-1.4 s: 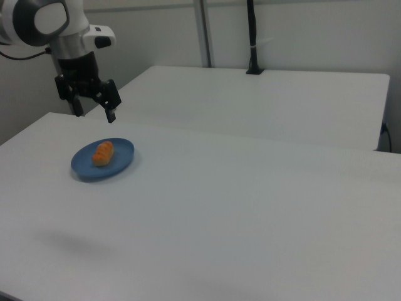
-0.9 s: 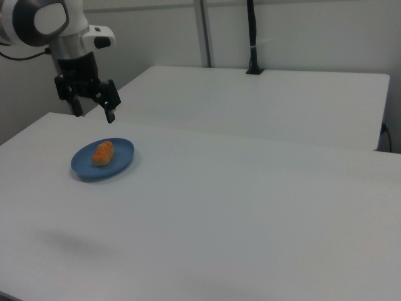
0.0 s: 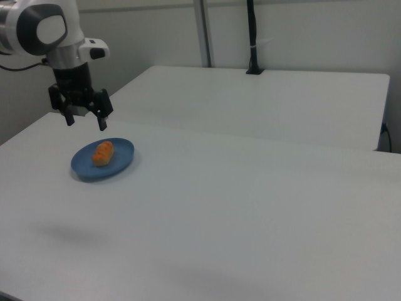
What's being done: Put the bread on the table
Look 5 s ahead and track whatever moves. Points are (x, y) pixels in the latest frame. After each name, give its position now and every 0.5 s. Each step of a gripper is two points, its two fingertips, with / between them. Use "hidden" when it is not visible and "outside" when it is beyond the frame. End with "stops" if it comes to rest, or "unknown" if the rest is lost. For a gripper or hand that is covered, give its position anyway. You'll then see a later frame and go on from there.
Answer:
orange bread loaf: (103, 154) (103, 154) (103, 154) (103, 154) (103, 154) (103, 154) (103, 153) (104, 149) (110, 120) (142, 113) (194, 127)
gripper: (103, 128)/(73, 124) (87, 120)/(58, 118) (94, 120)/(68, 117) (99, 125)/(75, 122) (106, 140)/(82, 139) (113, 152)/(90, 153) (114, 156)/(93, 156) (110, 156)/(99, 155) (112, 122)/(101, 121) (134, 110)/(122, 109) (189, 124)/(175, 122)

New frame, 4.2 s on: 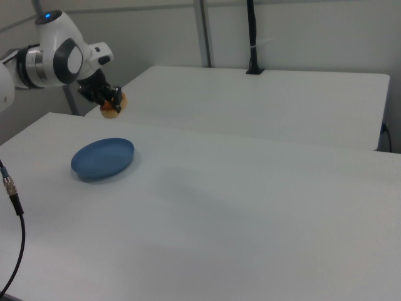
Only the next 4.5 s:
orange bread loaf: (113, 105) (165, 119) (217, 133) (257, 155) (294, 178) (300, 187) stops
gripper: (119, 110)/(108, 109) (156, 114)/(143, 113) (220, 137)/(205, 135) (281, 164)/(264, 161) (302, 186)/(286, 182) (311, 197)/(291, 193) (310, 172)/(280, 167) (240, 128)/(208, 115) (144, 112)/(116, 99) (92, 120)/(63, 110)

